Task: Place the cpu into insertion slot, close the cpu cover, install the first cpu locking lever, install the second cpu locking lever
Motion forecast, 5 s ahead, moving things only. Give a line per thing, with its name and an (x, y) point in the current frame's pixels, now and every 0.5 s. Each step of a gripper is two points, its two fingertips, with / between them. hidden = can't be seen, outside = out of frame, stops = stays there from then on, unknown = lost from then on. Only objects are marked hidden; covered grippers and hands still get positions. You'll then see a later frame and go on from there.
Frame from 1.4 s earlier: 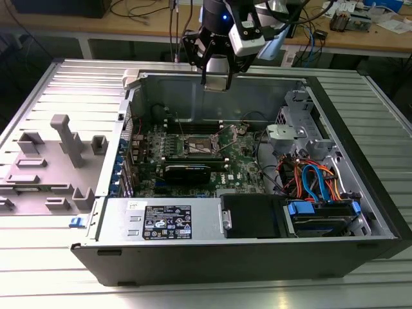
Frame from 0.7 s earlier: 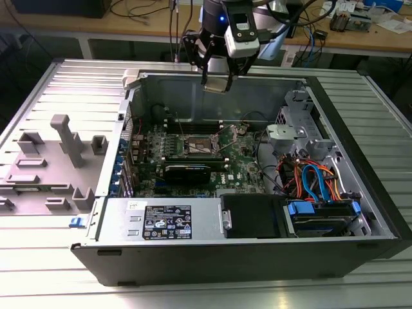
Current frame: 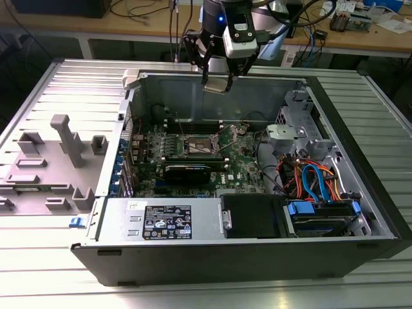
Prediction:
silver CPU chip: (216, 85) (216, 85) (215, 86) (215, 88) (215, 89) (214, 89) (214, 89) (214, 91) (214, 92) stops
gripper: (227, 88)/(206, 83) (227, 88)/(207, 83) (227, 89)/(207, 83) (227, 91)/(208, 85) (226, 92)/(207, 86) (226, 93)/(207, 86) (226, 93)/(207, 86) (226, 93)/(207, 86) stops

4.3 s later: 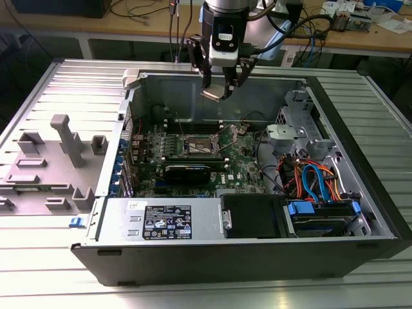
silver CPU chip: (214, 93) (214, 94) (214, 95) (214, 96) (214, 97) (213, 99) (213, 101) stops
gripper: (226, 96)/(208, 88) (226, 96)/(208, 88) (226, 96)/(208, 88) (225, 97)/(208, 89) (225, 101)/(208, 92) (224, 103)/(208, 94) (224, 105)/(208, 96) stops

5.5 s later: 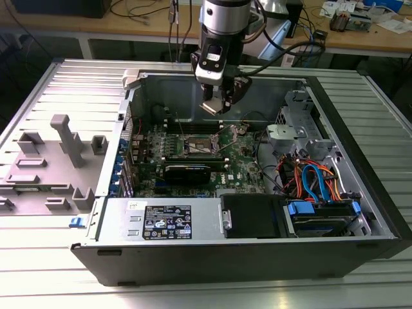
silver CPU chip: (212, 106) (212, 107) (212, 109) (212, 110) (212, 111) (212, 112) (212, 112) (212, 112) (212, 113) (212, 115) (212, 116)
gripper: (224, 111)/(209, 100) (224, 113)/(209, 102) (224, 114)/(209, 104) (224, 116)/(209, 105) (224, 117)/(210, 106) (224, 117)/(210, 106) (224, 118)/(210, 106) (224, 118)/(210, 107) (224, 118)/(210, 107) (223, 120)/(211, 109) (223, 123)/(211, 111)

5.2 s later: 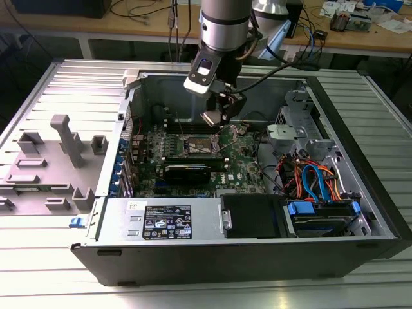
silver CPU chip: (212, 117) (212, 118) (212, 119) (212, 120) (212, 120) (212, 121) (211, 122) (209, 125) stops
gripper: (223, 124)/(212, 111) (222, 126)/(213, 113) (221, 127)/(213, 114) (221, 127)/(213, 114) (221, 127)/(213, 114) (221, 127)/(213, 114) (220, 129)/(213, 115) (217, 133)/(211, 119) stops

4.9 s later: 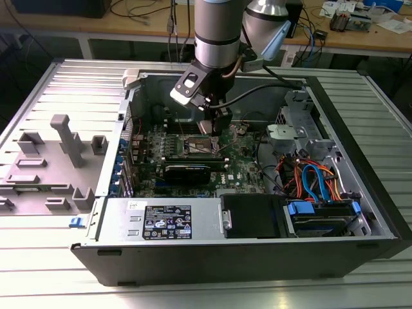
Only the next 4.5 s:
silver CPU chip: (207, 127) (207, 128) (207, 129) (203, 134) (203, 136) (203, 138) (202, 139) (200, 141) stops
gripper: (215, 134)/(209, 121) (215, 135)/(209, 122) (214, 138)/(208, 125) (209, 141)/(204, 128) (208, 144)/(205, 131) (207, 147)/(205, 133) (204, 149)/(203, 135) (203, 150)/(202, 136) stops

